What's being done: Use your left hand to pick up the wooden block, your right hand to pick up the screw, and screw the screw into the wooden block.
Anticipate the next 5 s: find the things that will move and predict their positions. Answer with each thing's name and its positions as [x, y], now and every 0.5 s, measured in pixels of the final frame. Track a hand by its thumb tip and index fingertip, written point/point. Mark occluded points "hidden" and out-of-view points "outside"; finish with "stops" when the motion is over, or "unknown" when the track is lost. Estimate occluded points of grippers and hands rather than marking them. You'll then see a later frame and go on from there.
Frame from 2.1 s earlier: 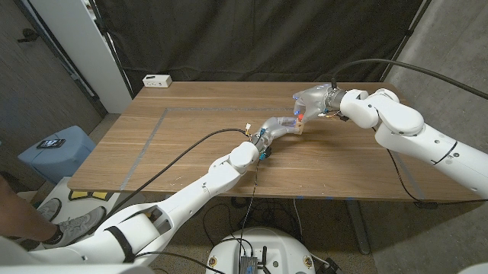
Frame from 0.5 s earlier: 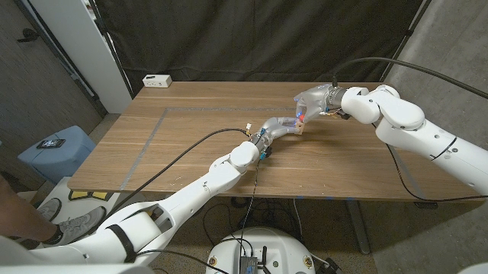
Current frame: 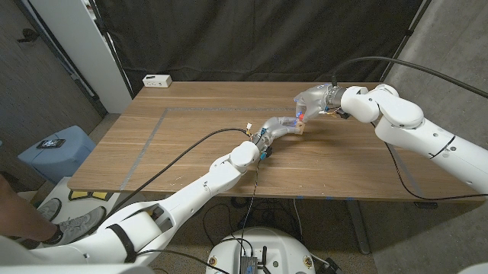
right hand: [303, 121]/[298, 115] [303, 121]/[298, 115] [303, 121]/[299, 114] [302, 122]/[300, 114] [301, 121]/[301, 113] [299, 120]/[302, 113] [298, 119]/[303, 114] [297, 118]/[304, 114] [296, 117]/[305, 114] stops

